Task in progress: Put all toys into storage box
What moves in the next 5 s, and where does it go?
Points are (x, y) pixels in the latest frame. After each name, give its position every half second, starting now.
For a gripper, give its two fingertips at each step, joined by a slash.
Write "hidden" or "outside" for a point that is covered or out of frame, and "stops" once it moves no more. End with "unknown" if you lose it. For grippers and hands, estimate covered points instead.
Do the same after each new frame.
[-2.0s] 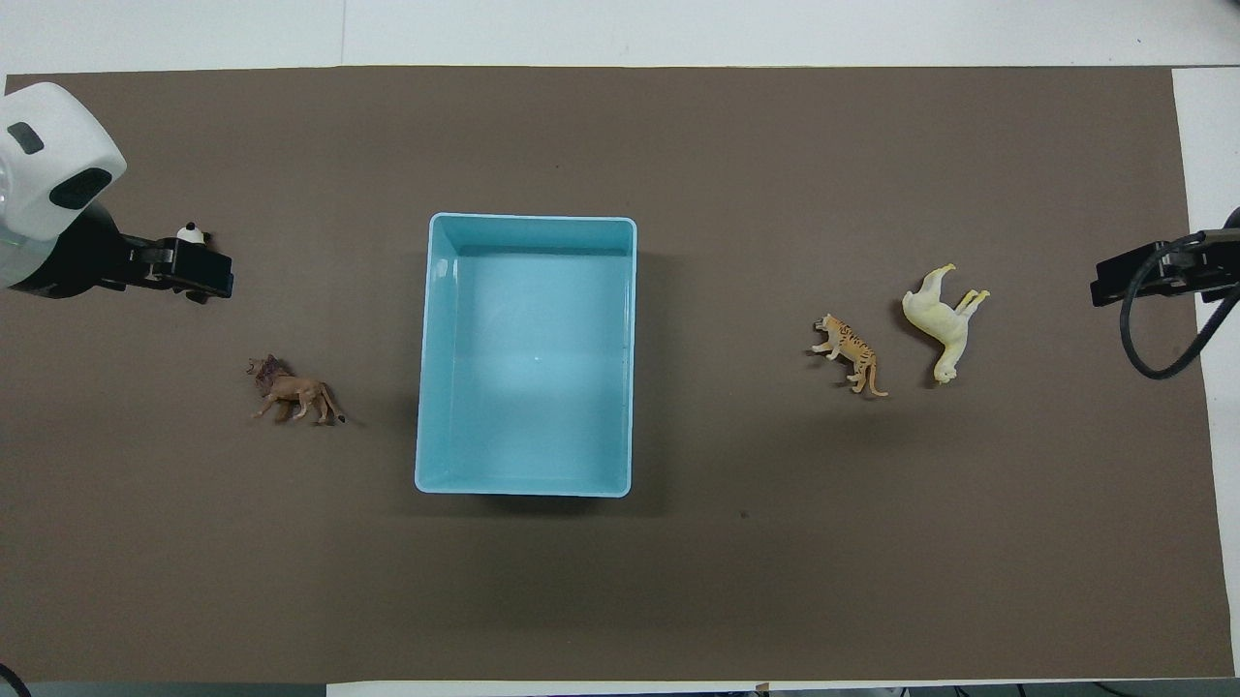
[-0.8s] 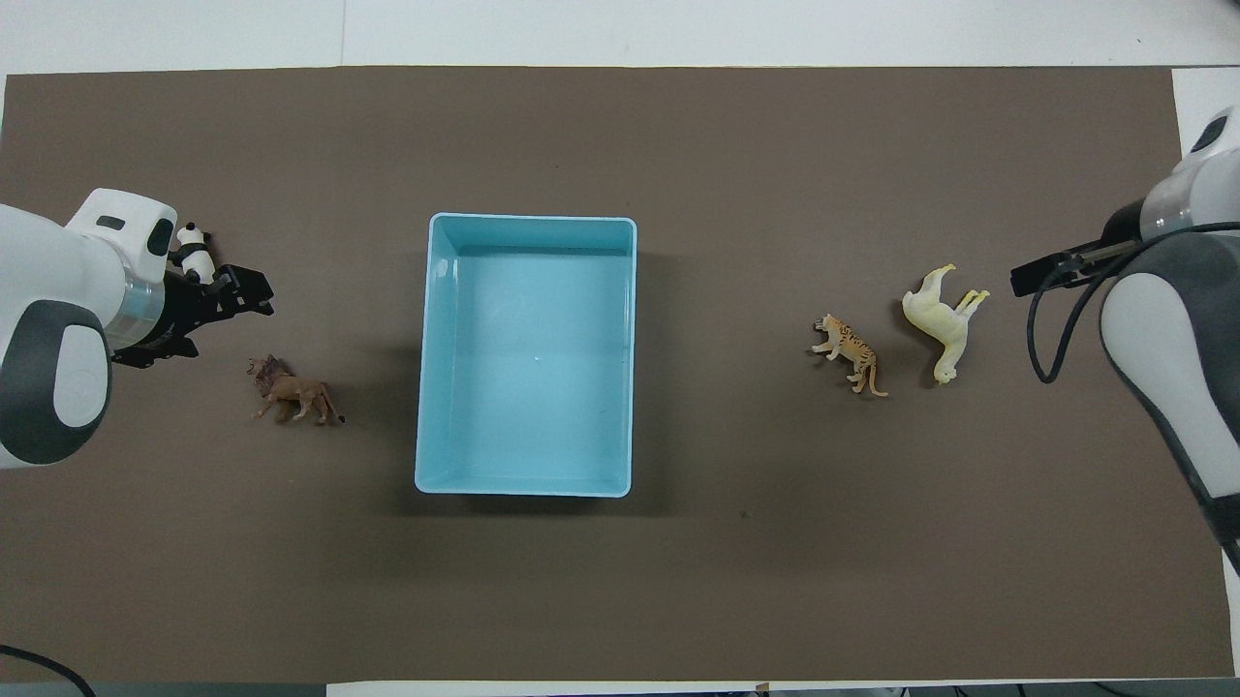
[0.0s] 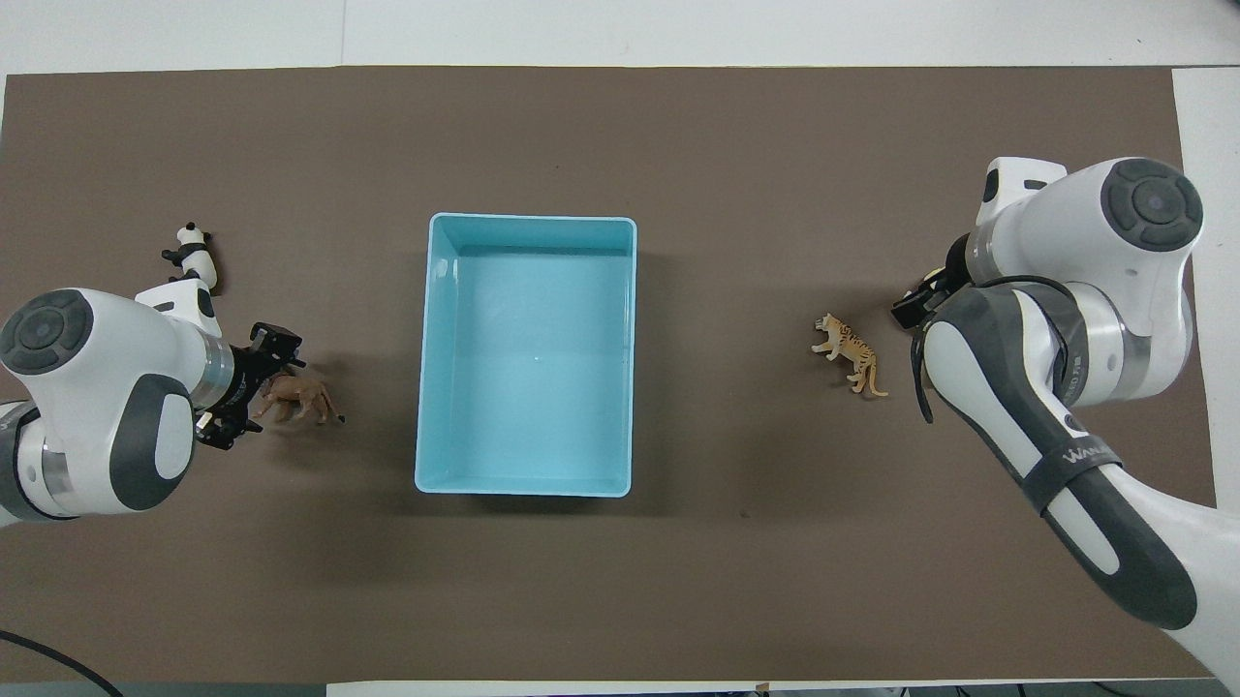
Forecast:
brown toy lion: (294, 393) (295, 393) (296, 403) (307, 374) (511, 356) (541, 358) (541, 358) (541, 358) hidden (527, 358) (527, 358)
cream toy llama: hidden (942, 321) (942, 321) (943, 321) (961, 308) (968, 268) (809, 249) (608, 317) (545, 356) (566, 351) (568, 350)
toy panda: (192, 261) (192, 261) (192, 261) (192, 261) (192, 261) hidden (192, 261) (192, 261) (190, 261) (184, 261) (317, 259)
robot's left gripper: (295, 359)/(256, 418) (300, 366)/(264, 425) (302, 376)/(278, 414) (338, 314)/(308, 357) (502, 316)/(453, 370) (443, 267)/(392, 331) (191, 207)/(114, 239) (194, 229)/(121, 239) (226, 265)/(159, 274) (212, 270)/(186, 274) (322, 248)/(306, 256)
robot's right gripper: (960, 261)/(904, 305) (961, 291)/(912, 339) (956, 291)/(907, 338) (950, 304)/(910, 342) (967, 300)/(945, 319) (981, 257)/(954, 273) (835, 240)/(801, 244) (617, 313)/(581, 310) (583, 346)/(542, 343) (707, 292)/(623, 296) (861, 222)/(779, 242)

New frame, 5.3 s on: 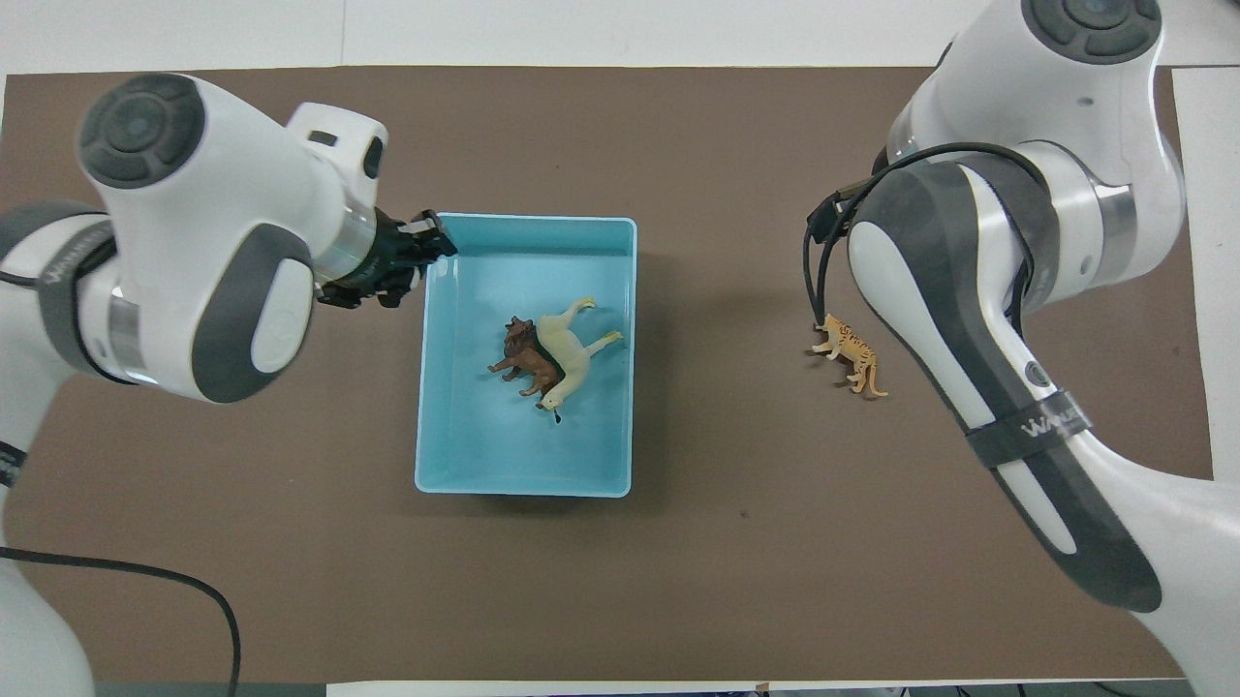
toy panda: (407, 257) (446, 292) (484, 325) stops
spotted toy leopard: (849, 354) (849, 354) (849, 354) (849, 354) (849, 354) (849, 354) (847, 352) (854, 299) (758, 283) (590, 319) (500, 295)
robot's left gripper: (467, 293)/(455, 300) (505, 313)/(458, 337) (438, 275)/(360, 321) (210, 291)/(101, 312) (178, 327)/(74, 326) (185, 332)/(85, 332) stops
robot's right gripper: (927, 201)/(852, 231) (916, 234)/(852, 271) (900, 278)/(843, 318) (888, 317)/(834, 358) (886, 336)/(833, 377) (872, 335)/(820, 376) (863, 338)/(834, 360) (873, 311)/(851, 322) (779, 258)/(751, 260) (607, 326)/(578, 325) (595, 315)/(536, 313)

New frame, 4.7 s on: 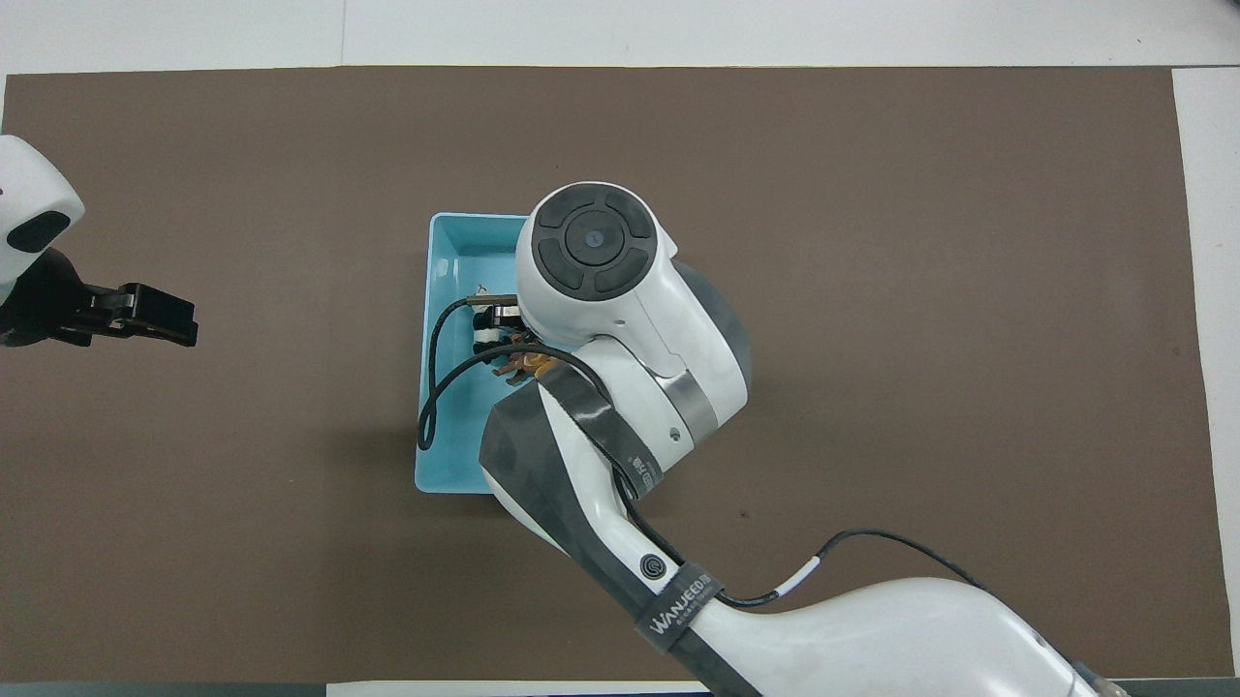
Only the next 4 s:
spotted toy leopard: (529, 339) (490, 280) stops
robot's right gripper: (576, 325)/(548, 324) (619, 308)/(541, 306) (811, 229)/(725, 237) (1073, 241)/(977, 256) (1150, 298)/(1055, 307) (1198, 295)/(1104, 307) (1211, 291)/(1114, 295) (1166, 272)/(1067, 281) (1150, 273)/(1051, 283)

